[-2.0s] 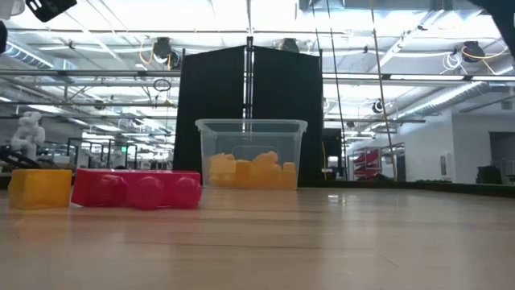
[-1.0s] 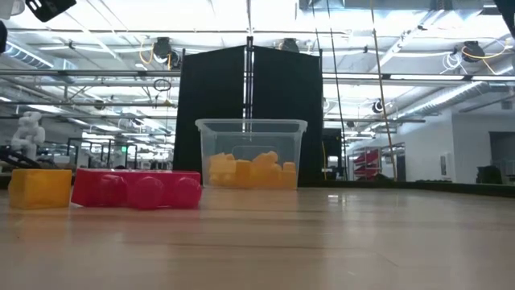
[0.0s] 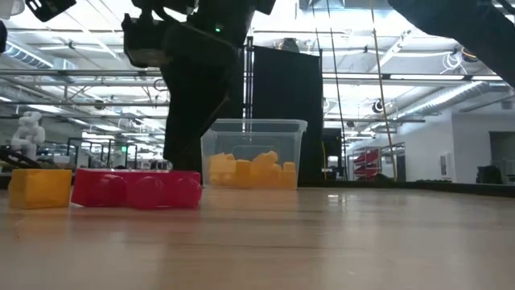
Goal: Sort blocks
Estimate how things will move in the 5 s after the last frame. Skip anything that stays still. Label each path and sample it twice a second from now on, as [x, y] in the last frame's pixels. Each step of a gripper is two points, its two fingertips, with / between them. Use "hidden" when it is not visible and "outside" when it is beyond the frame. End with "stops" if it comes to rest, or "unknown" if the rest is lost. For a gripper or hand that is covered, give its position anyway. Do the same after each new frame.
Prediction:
red toy block: [163, 189] [165, 189] [164, 189] [167, 189] [187, 163] [196, 76] hidden hidden hidden hidden hidden
robot's right gripper: [169, 158]/[175, 160] [180, 201]/[184, 198] [185, 210]/[189, 207] [187, 209]/[191, 207] [206, 174]/[207, 176] [211, 92]/[212, 103] outside/[222, 10] outside outside outside outside

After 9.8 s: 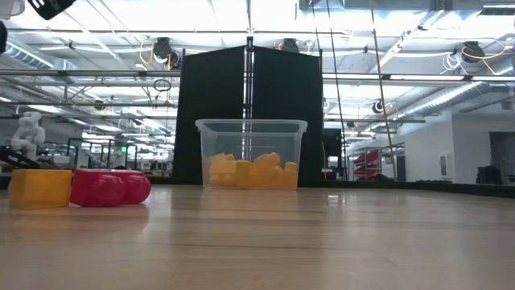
red toy block: [109, 188] [109, 188] [109, 188] [109, 188] [109, 188] [109, 188] [109, 188] [111, 187] [115, 185] [137, 139] [164, 83]
robot's right gripper: outside outside outside [171, 26]/[182, 43] [144, 58]/[144, 60] [134, 118]/[126, 110] [114, 139]/[103, 126] [125, 188]/[107, 169] [127, 209]/[114, 194] [129, 201]/[124, 193] [143, 120]/[141, 121]

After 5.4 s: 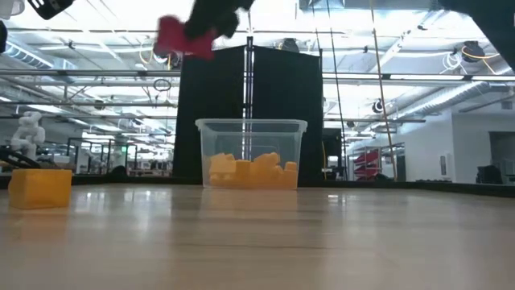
robot's right gripper: [183, 40]/[183, 50] outside/[267, 7] outside outside outside outside outside outside outside outside outside

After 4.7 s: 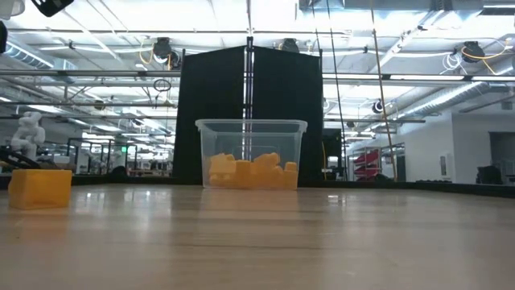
yellow toy block: [39, 188] [39, 188] [39, 188] [39, 188] [39, 188] [39, 188] [40, 187] [40, 185] [40, 183] [66, 184] [82, 194]
robot's left gripper: outside outside outside outside [54, 59]/[54, 59] [71, 119]/[71, 119] [40, 150]/[40, 150] [44, 153]/[44, 153] [42, 153]/[42, 153] [38, 177]/[38, 177] [170, 141]/[170, 141]

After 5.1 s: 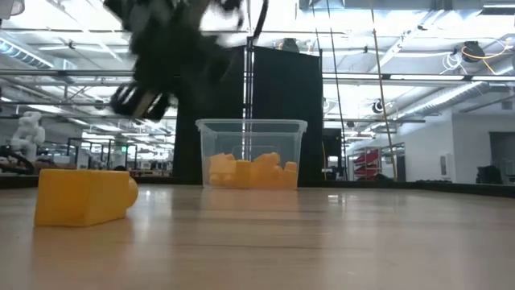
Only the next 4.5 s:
yellow toy block: [85, 197] [85, 197] [85, 197] [85, 197] [85, 197] [83, 193] [71, 197] [73, 197] [77, 194] [152, 104]
robot's left gripper: [192, 114]/[192, 114] outside outside outside outside outside stops
robot's right gripper: outside outside outside [114, 51]/[140, 69] [60, 98]/[100, 108] [31, 178]/[89, 173] [57, 214]/[110, 203] [56, 207]/[97, 198] [70, 204]/[92, 202] [139, 103]/[151, 108]

